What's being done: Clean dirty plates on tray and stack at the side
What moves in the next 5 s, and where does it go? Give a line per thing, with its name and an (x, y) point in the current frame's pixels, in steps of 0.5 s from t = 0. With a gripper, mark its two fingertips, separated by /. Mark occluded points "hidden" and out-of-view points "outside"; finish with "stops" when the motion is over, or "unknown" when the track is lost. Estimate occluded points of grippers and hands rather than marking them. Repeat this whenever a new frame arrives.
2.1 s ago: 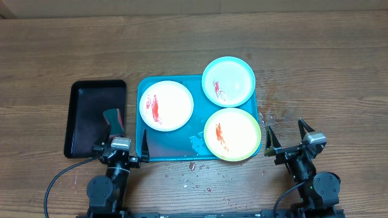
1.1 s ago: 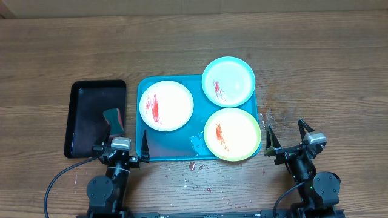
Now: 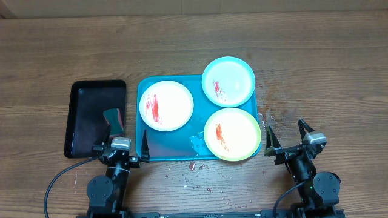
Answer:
robot's left gripper: (112, 126)/(144, 130) (112, 126)/(144, 130) (112, 126)/(144, 130) (112, 125)/(145, 130) (113, 126)/(146, 132) (106, 110)/(142, 118) (103, 97)/(141, 106) (109, 92)/(144, 96) (115, 86)/(144, 87) (81, 85)/(113, 78) (84, 90)/(113, 82)
robot's right gripper: (268, 126)/(298, 121) (268, 126)/(298, 121) (268, 126)/(298, 121) (268, 126)/(298, 121) (268, 127)/(298, 121) (281, 123)/(315, 116) (280, 107)/(316, 98) (250, 82)/(278, 78) (209, 78)/(224, 81) (187, 99)/(199, 99) (192, 101)/(197, 101)

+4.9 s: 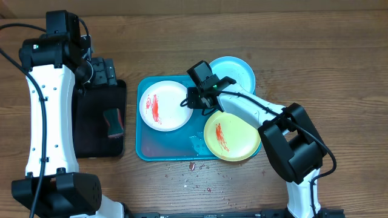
green and pink sponge: (114, 123) (114, 123) (114, 123) (114, 123) (113, 121) (110, 110) (121, 92) (153, 102) (166, 108) (166, 112) (165, 115)
robot's left gripper: (83, 87)/(113, 80) (95, 100)/(117, 93) (101, 117)/(119, 111) (104, 119)/(117, 114) (114, 125)/(118, 124) (115, 121)/(115, 121) (123, 92)/(123, 92) (154, 103)/(154, 103) (172, 112)/(172, 112) (156, 97)/(156, 97) (159, 118)/(160, 118)
robot's right gripper: (192, 101)/(199, 101) (190, 104)/(191, 104) (191, 105)/(191, 105) (191, 105)/(191, 105) (191, 105)/(191, 105) (191, 105)/(191, 105) (192, 106)/(192, 106) (196, 105)/(196, 105) (196, 106)/(196, 106) (195, 106)/(195, 106) (192, 110)/(192, 110)

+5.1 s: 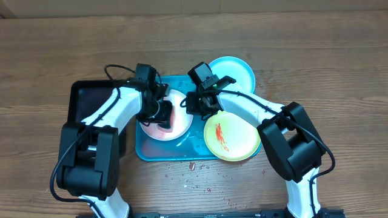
white plate: (166, 114) (166, 111) (166, 114) (165, 110) (165, 110) (165, 111) (166, 111) (167, 111) (169, 107) (172, 103) (168, 108)
green and pink sponge: (165, 116) (167, 109) (157, 117) (164, 110) (155, 108) (153, 111) (153, 111) (153, 109) (156, 100) (172, 94) (173, 97)
robot's left gripper: (169, 119)/(169, 119) (152, 107)/(152, 107) (159, 122)/(159, 122) (164, 109)/(164, 109) (146, 113)/(146, 113) (168, 98)/(168, 98) (170, 122)/(170, 122) (142, 107)/(142, 107) (151, 108)/(151, 108) (178, 95)/(178, 95) (178, 100)/(178, 100)

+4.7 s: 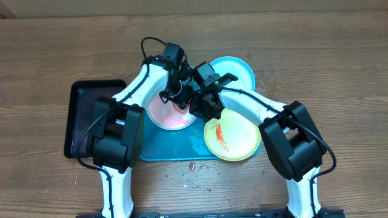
white plate: (172, 105) (165, 110) (164, 114) (166, 109) (168, 106) (167, 110) (171, 109) (179, 108) (185, 95) (187, 82) (182, 90)
green and pink sponge: (182, 99) (167, 96) (151, 105) (152, 98) (150, 88) (140, 72) (131, 67) (129, 95) (132, 106) stops
robot's left gripper: (186, 101)/(186, 101) (163, 99)/(163, 99) (152, 110)/(152, 110) (172, 107)/(172, 107) (146, 91)/(146, 91) (140, 72)/(140, 72) (135, 65)/(135, 65) (126, 95)/(126, 95) (129, 106)/(130, 106) (129, 104)/(129, 104) (129, 103)/(130, 103)
robot's right gripper: (197, 116)/(197, 116) (193, 115)/(193, 115) (192, 117)/(192, 117) (193, 115)/(194, 115) (194, 115)/(194, 115) (190, 114)/(191, 114) (198, 114)/(198, 114) (211, 109)/(211, 109) (215, 97)/(216, 97) (215, 90)/(215, 90) (213, 92)/(213, 92)

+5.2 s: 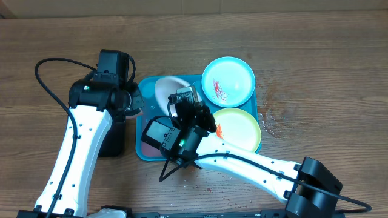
white plate: (178, 98) (178, 102) (223, 78) (302, 91) (294, 103) (290, 107) stops
yellow plate: (232, 134) (232, 134) (232, 134) (232, 134) (232, 134) (232, 134) (232, 134) (233, 134) (221, 129) (202, 122) (182, 114)
robot's right gripper: (206, 103)/(206, 103) (206, 105)/(206, 105) (258, 88)/(258, 88) (321, 113)/(321, 113) (306, 119)/(315, 130) (282, 127)/(290, 133) (257, 134)/(265, 136) (259, 140)/(261, 140) (259, 146)/(260, 146) (234, 127)/(234, 127) (208, 126)/(208, 126)

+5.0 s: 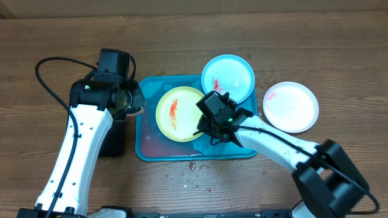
yellow plate: (182, 114) (179, 115) (179, 116) (176, 114) stops
green and pink sponge: (135, 102) (138, 105) (150, 106) (153, 102) (156, 103) (172, 114) (177, 119) (160, 112) (175, 112) (180, 110) (169, 105)
robot's left gripper: (130, 101)/(130, 101) (133, 103)/(133, 103) (150, 105)/(150, 105) (151, 102)/(151, 102) (154, 103)/(155, 103) (166, 114)/(166, 114) (183, 123)/(184, 123) (150, 109)/(151, 109) (175, 127)/(175, 127) (187, 104)/(188, 104) (150, 110)/(150, 110)
robot's right gripper: (208, 126)/(208, 126) (206, 123)/(207, 124) (205, 112)/(209, 114) (203, 118)/(203, 118) (201, 121)/(201, 121) stops

